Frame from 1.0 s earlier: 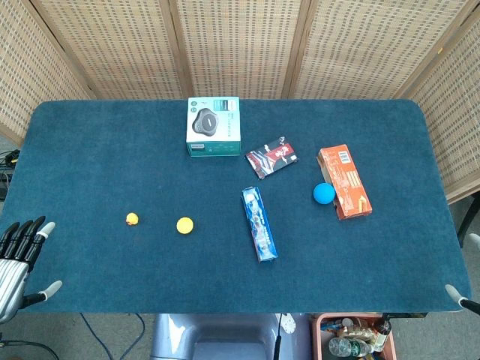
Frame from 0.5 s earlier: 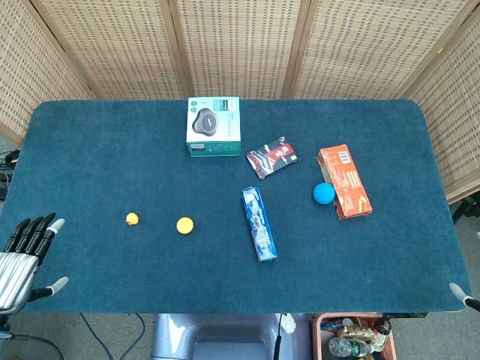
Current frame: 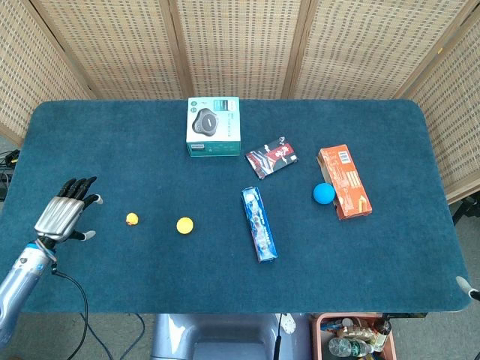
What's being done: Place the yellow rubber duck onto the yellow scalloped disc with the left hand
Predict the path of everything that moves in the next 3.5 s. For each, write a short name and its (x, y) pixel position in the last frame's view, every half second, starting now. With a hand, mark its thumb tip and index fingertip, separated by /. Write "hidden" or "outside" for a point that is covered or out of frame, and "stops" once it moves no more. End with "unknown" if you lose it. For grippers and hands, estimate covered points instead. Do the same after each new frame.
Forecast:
yellow rubber duck: (132, 219) (132, 219) (132, 219) (135, 217) (155, 220) (179, 224) (185, 224) (185, 224)
left robot hand: (94, 233)/(101, 202) (121, 222)/(125, 202) (128, 225)/(132, 210) (134, 224)/(137, 211) (154, 227)/(157, 214) (177, 232)/(181, 219) (178, 236)/(193, 200) (136, 225)/(141, 171)

